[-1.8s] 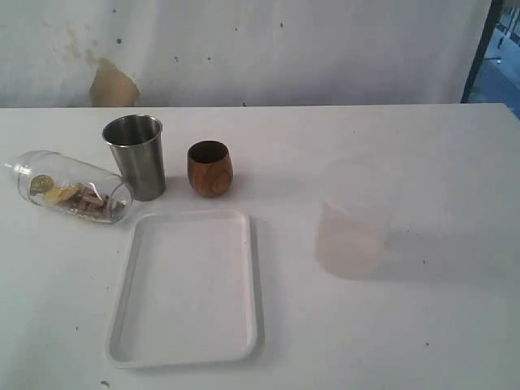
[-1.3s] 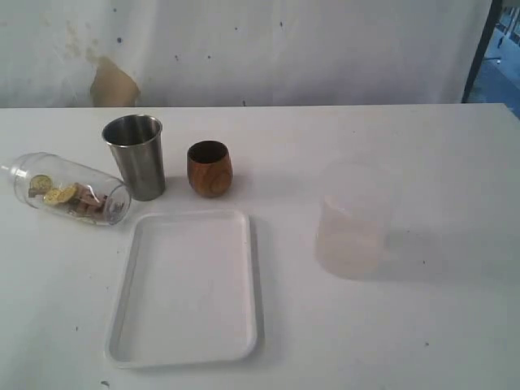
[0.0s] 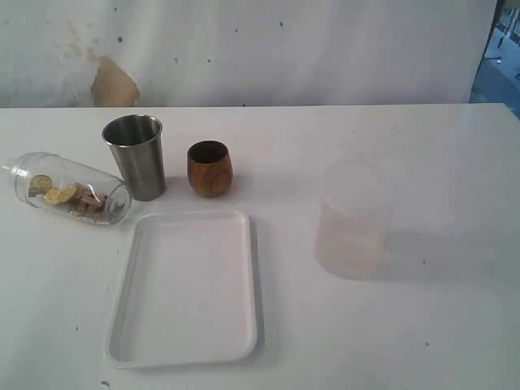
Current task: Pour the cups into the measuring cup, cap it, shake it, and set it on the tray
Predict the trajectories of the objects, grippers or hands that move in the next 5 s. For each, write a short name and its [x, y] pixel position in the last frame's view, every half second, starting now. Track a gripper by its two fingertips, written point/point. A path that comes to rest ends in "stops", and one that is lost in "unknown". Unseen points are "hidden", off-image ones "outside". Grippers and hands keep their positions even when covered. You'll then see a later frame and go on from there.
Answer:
clear plastic shaker cup with lid: [69, 188] [71, 186] [71, 186] [71, 186] [69, 188] [70, 188] [71, 188] [50, 202] [50, 202] [44, 202] [44, 201]
robot's left gripper: outside outside outside outside outside/[4, 128] [22, 218]/[69, 160] [35, 216]/[75, 160] [36, 224]/[74, 171] [34, 223]/[75, 172] [25, 217]/[67, 168] [24, 217]/[66, 168]

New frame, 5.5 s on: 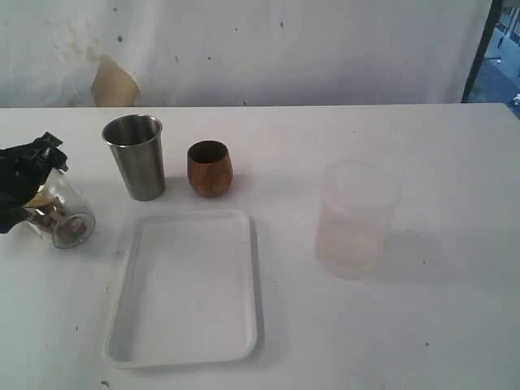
clear plastic shaker cup with lid: [44, 201] [39, 183] [46, 142] [119, 150] [170, 176] [170, 188] [168, 193] [166, 196] stops
robot's left gripper: [28, 215]/[64, 172] [27, 206]/[72, 172] outside/[43, 97] [119, 126]/[188, 136] [135, 173]/[200, 178] [146, 174]/[207, 182] [143, 172]/[209, 181] [131, 151]/[200, 158] [114, 109]/[190, 114] [62, 52]/[149, 58] outside/[62, 139]

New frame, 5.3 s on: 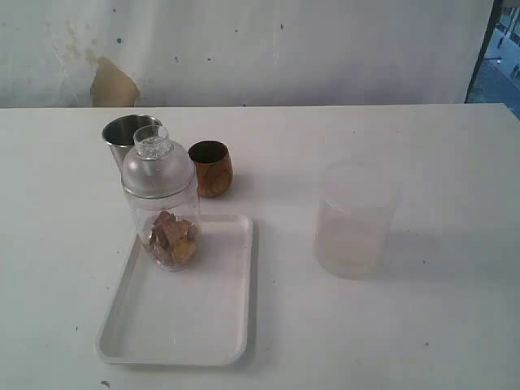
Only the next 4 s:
robot's left gripper: outside outside/[27, 360] outside/[28, 364] outside/[20, 362] outside/[15, 341] outside outside stops

